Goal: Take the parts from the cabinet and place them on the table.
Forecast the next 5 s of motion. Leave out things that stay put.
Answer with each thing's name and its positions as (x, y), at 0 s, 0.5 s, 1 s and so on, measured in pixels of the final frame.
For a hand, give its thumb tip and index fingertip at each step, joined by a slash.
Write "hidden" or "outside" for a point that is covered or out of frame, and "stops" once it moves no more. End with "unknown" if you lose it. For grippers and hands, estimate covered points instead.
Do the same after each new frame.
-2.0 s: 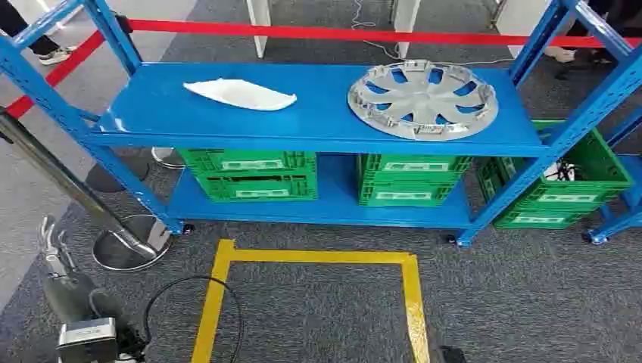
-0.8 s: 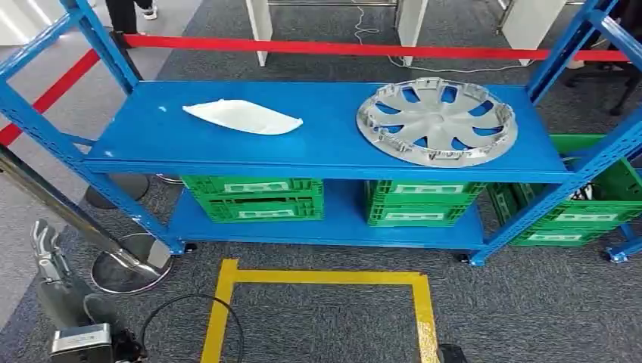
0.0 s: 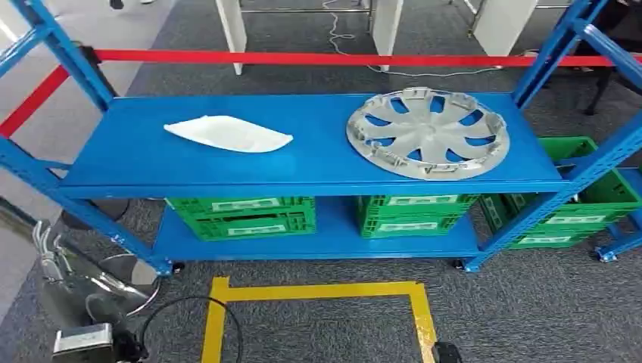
white plastic mirror cover: (229, 133) (172, 150) (164, 156) (163, 161) (165, 166) (149, 180) (149, 193) (146, 204) (167, 206) (181, 207) (187, 208)
left robot hand: (58, 237)/(46, 223) (57, 236)/(44, 223) (55, 236)/(42, 223) (55, 236)/(41, 222) (55, 235)/(41, 221) (55, 235)/(40, 221) (58, 233)/(44, 220) (87, 242)/(64, 219) (165, 263)/(125, 214) (193, 266)/(167, 209) (182, 260)/(174, 204)

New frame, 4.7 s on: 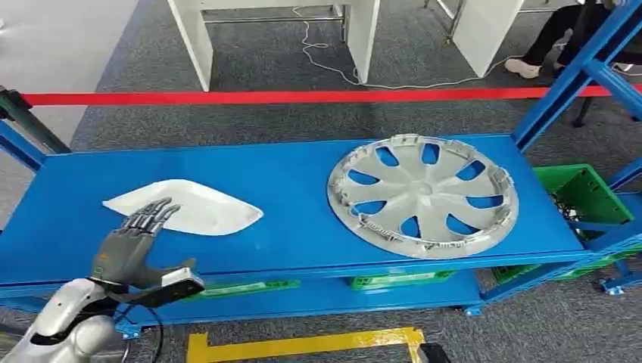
white plastic mirror cover: (185, 208) (189, 208) (194, 208) (182, 210) (191, 208) (189, 206) (195, 207) (200, 204) (197, 190) (198, 181) (233, 170)
left robot hand: (191, 263)/(179, 207) (177, 259)/(171, 203) (163, 255)/(164, 199) (147, 245)/(157, 195) (141, 236)/(150, 185) (157, 225)/(171, 176) (167, 222)/(183, 181) (176, 218)/(191, 188) (179, 211)/(185, 202) (185, 207)/(188, 199) (220, 205)/(223, 196)

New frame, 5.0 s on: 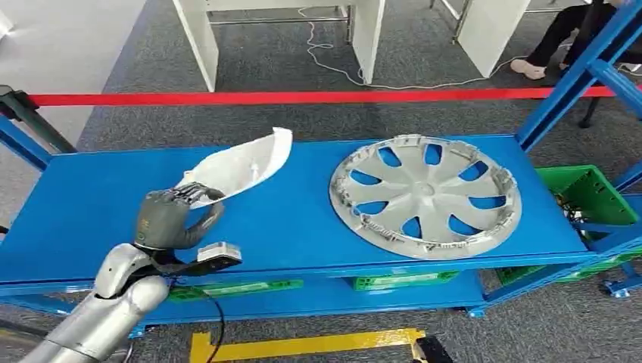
white plastic mirror cover: (233, 170) (199, 189) (179, 202) (185, 208) (193, 210) (195, 208) (205, 210) (215, 213) (215, 216) (208, 220) (199, 223)
left robot hand: (220, 205)/(223, 196) (222, 233)/(212, 223) (224, 253)/(207, 241) (229, 259)/(212, 246) (235, 262)/(217, 249) (235, 260)/(218, 247) (240, 263)/(222, 249) (245, 266)/(227, 252) (244, 268)/(226, 254) (239, 270)/(222, 257) (232, 274)/(215, 261)

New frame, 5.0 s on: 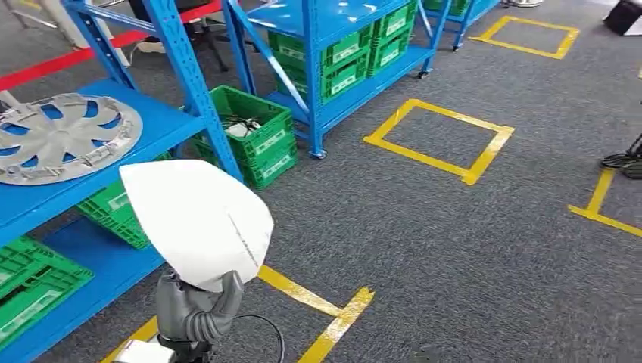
white plastic mirror cover: (199, 223) (193, 222) (184, 224) (178, 226) (184, 222) (180, 217) (191, 217) (207, 214) (215, 216) stops
left robot hand: (232, 274)/(215, 261) (229, 272)/(212, 259) (222, 273)/(205, 261) (217, 274)/(200, 262) (223, 272)/(206, 259) (221, 267)/(204, 255) (228, 267)/(211, 255) (239, 265)/(222, 252) (244, 267)/(227, 253) stops

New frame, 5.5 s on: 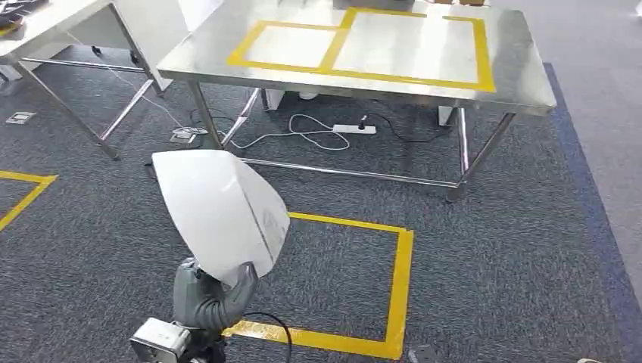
white plastic mirror cover: (221, 215) (221, 217) (210, 214) (204, 213) (199, 213) (200, 214) (198, 214) (198, 216) (194, 218) stops
left robot hand: (248, 265)/(231, 251) (247, 266)/(230, 252) (240, 264)/(223, 250) (237, 263)/(219, 250) (234, 263)/(217, 251) (235, 264)/(218, 252) (233, 264)/(216, 252) (232, 265)/(215, 253) (229, 267)/(212, 255) stops

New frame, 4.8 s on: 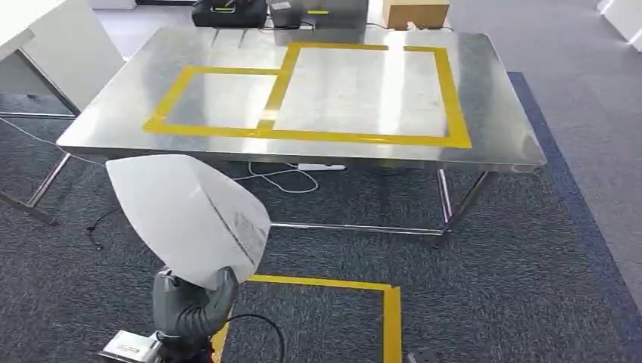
white plastic mirror cover: (191, 221) (191, 218) (191, 219) (190, 218) (190, 220) (189, 218) (249, 224) (318, 220) (365, 197) (285, 169) (229, 154)
left robot hand: (227, 269)/(210, 257) (228, 267)/(211, 255) (228, 269)/(211, 256) (227, 267)/(210, 255) (227, 270)/(210, 257) (227, 268)/(210, 256) (257, 271)/(242, 254) (293, 259)/(288, 240) (315, 224)/(329, 209) (261, 189)/(270, 176) (212, 177)/(217, 165)

